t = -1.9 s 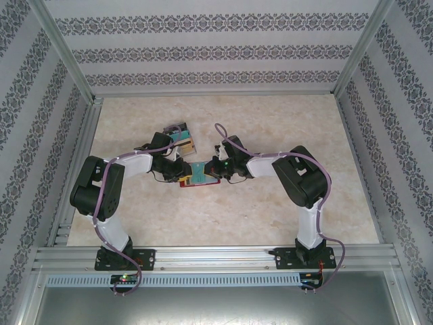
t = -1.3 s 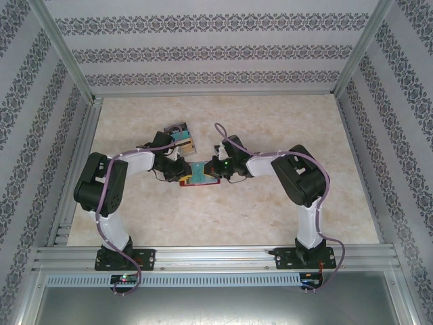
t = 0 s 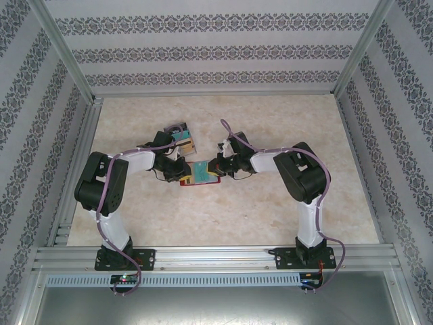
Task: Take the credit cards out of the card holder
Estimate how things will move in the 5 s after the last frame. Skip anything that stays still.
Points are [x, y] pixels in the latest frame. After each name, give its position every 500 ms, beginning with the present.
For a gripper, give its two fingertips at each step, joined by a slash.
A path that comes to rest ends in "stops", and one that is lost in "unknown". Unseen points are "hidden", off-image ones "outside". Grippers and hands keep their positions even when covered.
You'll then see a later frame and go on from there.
teal credit card: [202, 172] [207, 166] [212, 160] [215, 154] [207, 144] [204, 141] [202, 139] [185, 133] [181, 135] stops
robot's left gripper: [189, 177]/[191, 176] [190, 176]/[191, 175] [188, 175]/[193, 172] [187, 151]/[194, 145] [197, 142]/[200, 138] [201, 140]/[201, 140] [199, 137]/[199, 137] [185, 131]/[185, 131] [179, 132]/[179, 132] stops
robot's right gripper: [207, 171]/[207, 171] [214, 170]/[215, 170] [222, 162]/[223, 163] [221, 153]/[222, 153] [213, 142]/[213, 142] [210, 141]/[211, 143] [216, 139]/[225, 151] [226, 138]/[238, 146] [235, 139]/[247, 148] stops

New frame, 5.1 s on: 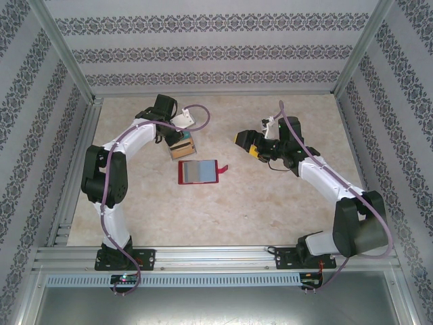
robot's left gripper: [178, 134]/[180, 136] [175, 132]/[179, 137] [158, 122]/[174, 127] [150, 153]/[166, 143] [177, 169]/[181, 166] [185, 174]/[188, 172] [191, 172]/[198, 167] [203, 169]/[209, 164] [208, 163]/[213, 158] [205, 162]/[211, 157] [185, 170]/[193, 165]
robot's right gripper: [234, 141]/[246, 150] [234, 140]/[246, 150] [214, 157]/[230, 163] [210, 169]/[213, 169] [214, 173]/[214, 173] [214, 174]/[215, 174] [214, 174]/[214, 174] [213, 174]/[214, 174] [216, 172]/[216, 172] [219, 171]/[219, 171] [220, 173]/[220, 173]

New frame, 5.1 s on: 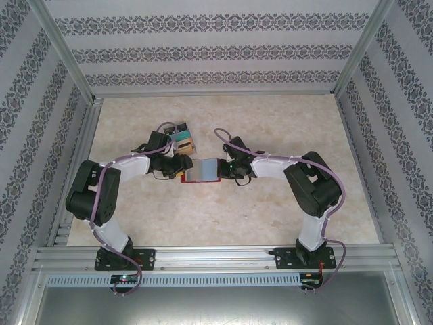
robot's left gripper: [185, 172]/[193, 167] [186, 174]/[194, 170] [189, 174]/[200, 167] [193, 174]/[206, 166] [192, 174]/[205, 167] [190, 173]/[202, 165] [189, 172]/[201, 165] [189, 172]/[201, 165] [187, 165]/[196, 159] [189, 167]/[194, 164] [187, 171]/[191, 168]
robot's right gripper: [220, 173]/[220, 173] [220, 173]/[220, 173] [220, 173]/[220, 173] [219, 174]/[220, 174] [218, 169]/[222, 170] [206, 166]/[209, 167] [202, 169]/[204, 170] stops

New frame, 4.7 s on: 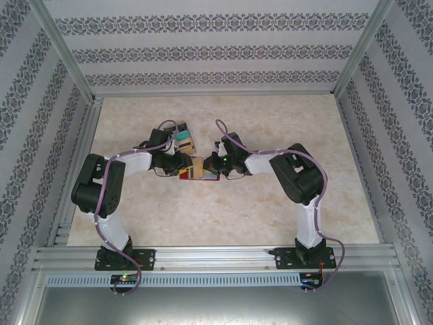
gold credit card with black stripe: [196, 167] [198, 167] [201, 167] [202, 167] [198, 167] [194, 168] [193, 169] [193, 169] [193, 169] [201, 166] [206, 162]
robot's right gripper: [203, 168]/[203, 168] [206, 167]/[206, 167] [210, 166]/[210, 166] [209, 168]/[211, 169] [206, 165]/[209, 167] [202, 166]/[205, 168] [197, 164]/[201, 166] [199, 168]/[202, 169] [199, 168]/[200, 168] [208, 166]/[208, 166] [212, 161]/[212, 161]

